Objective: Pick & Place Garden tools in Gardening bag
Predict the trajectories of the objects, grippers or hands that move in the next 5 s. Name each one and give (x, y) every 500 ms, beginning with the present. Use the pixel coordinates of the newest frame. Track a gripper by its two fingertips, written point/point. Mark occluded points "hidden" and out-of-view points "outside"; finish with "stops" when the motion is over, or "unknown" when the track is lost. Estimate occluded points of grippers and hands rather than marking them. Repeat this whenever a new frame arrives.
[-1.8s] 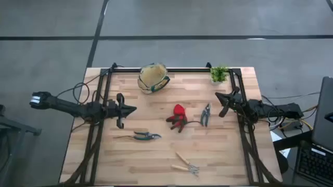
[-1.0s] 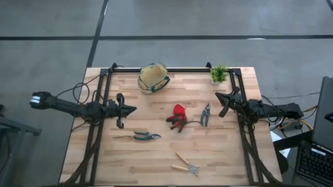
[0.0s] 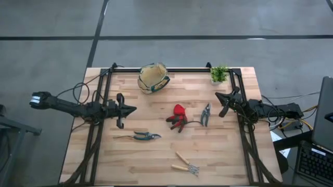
robot's right gripper: (215, 94)/(215, 94) (215, 94)/(215, 93) (215, 94)/(215, 94) (215, 94)/(215, 93) (215, 93)/(215, 93) (217, 91)/(217, 91) (205, 108)/(205, 108) (197, 108)/(197, 108) (183, 112)/(184, 111) (178, 113)/(179, 108) (176, 114)/(176, 111)

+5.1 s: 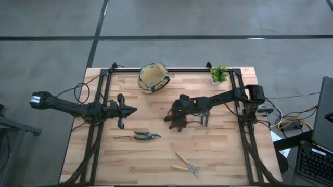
red and black gardening glove: (177, 118) (173, 113) (162, 85) (158, 73) (155, 69) (156, 79) (156, 79) (156, 79) (157, 79) (157, 81) hidden
beige and green gardening bag: (153, 78) (153, 78) (153, 78) (153, 78) (153, 78) (153, 78) (153, 78) (153, 78) (154, 79) (156, 82) (160, 96)
robot's right gripper: (176, 114)/(176, 111) (170, 106)/(170, 105) (161, 82)/(161, 82) (157, 61)/(157, 61) (156, 64)/(156, 64) (153, 73)/(155, 69) (155, 86)/(155, 81) (157, 87)/(157, 83) (157, 85)/(157, 85) (161, 89)/(161, 89) (162, 104)/(162, 104)

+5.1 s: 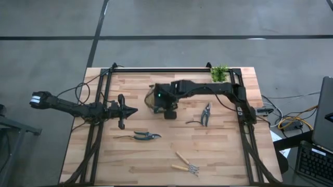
beige and green gardening bag: (161, 99) (162, 109) stops
small grey-teal pruning shears: (206, 115) (206, 115) (206, 115) (206, 115) (206, 115) (206, 115) (206, 115) (206, 114) (203, 115) (198, 116) (193, 112)
robot's right gripper: (163, 109)/(163, 109) (163, 115)/(163, 115) (160, 113)/(160, 110) (176, 124)/(176, 119) (193, 122)/(192, 117) (206, 124)/(204, 120) (209, 124)/(207, 121) (208, 123)/(206, 121) (205, 123)/(205, 122) (198, 124)/(197, 123) (190, 115)/(190, 114)

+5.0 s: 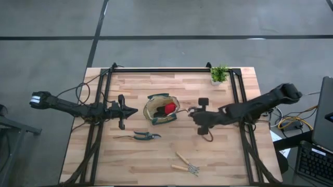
small grey-teal pruning shears: (193, 112) (189, 106) (186, 102) (182, 103) (180, 104) (180, 102) (180, 102) (179, 105) stops
robot's right gripper: (190, 115)/(190, 114) (187, 109)/(187, 108) (185, 105)/(185, 104) (180, 106)/(181, 105) (178, 107)/(179, 106) (178, 105)/(179, 103) (178, 105)/(178, 104) (178, 108)/(178, 107) (178, 108)/(179, 105) (175, 108)/(177, 102) (176, 110)/(177, 103)

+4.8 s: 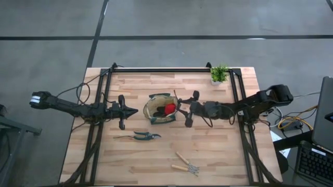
large teal pruning shears: (146, 136) (146, 136) (146, 136) (146, 136) (146, 136) (146, 136) (146, 136) (146, 136) (146, 137) (149, 144) (151, 144)
robot's left gripper: (138, 111)/(138, 111) (138, 111)/(138, 111) (138, 111)/(138, 111) (138, 111)/(138, 111) (138, 110)/(138, 110) (139, 125)/(139, 126) (138, 136)/(137, 140) (138, 137)/(138, 141) (139, 139)/(139, 141) (143, 148)/(142, 150) (148, 148)/(149, 150)
robot's right gripper: (175, 109)/(177, 102) (175, 118)/(176, 110) (175, 125)/(175, 117) (179, 140)/(178, 133) (180, 139)/(179, 133) (182, 135)/(182, 131) (182, 134)/(182, 130) (181, 133)/(181, 131) (181, 134)/(181, 131) (180, 137)/(180, 135) (168, 146)/(168, 143)

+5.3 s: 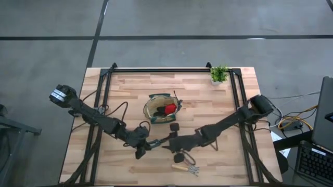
large teal pruning shears: (152, 144) (153, 143) (153, 144) (154, 145) (154, 145) (155, 146) (151, 147) (147, 146) (146, 144) (146, 142) (146, 139)
robot's left gripper: (150, 148)/(150, 149) (151, 146)/(152, 148) (152, 147)/(153, 149) (153, 147)/(153, 150) (152, 142)/(151, 149) (144, 140)/(144, 147) (140, 142)/(140, 149) (141, 141)/(141, 148) (142, 141)/(142, 146) (141, 139)/(142, 142) (140, 131)/(141, 133)
robot's right gripper: (162, 147)/(161, 141) (156, 149)/(155, 143) (156, 148)/(155, 144) (157, 148)/(157, 146) (161, 148)/(160, 146) (155, 149)/(155, 147) (153, 152)/(152, 150) (148, 148)/(148, 146) (147, 147)/(147, 145) (147, 144)/(147, 141) (153, 141)/(152, 135)

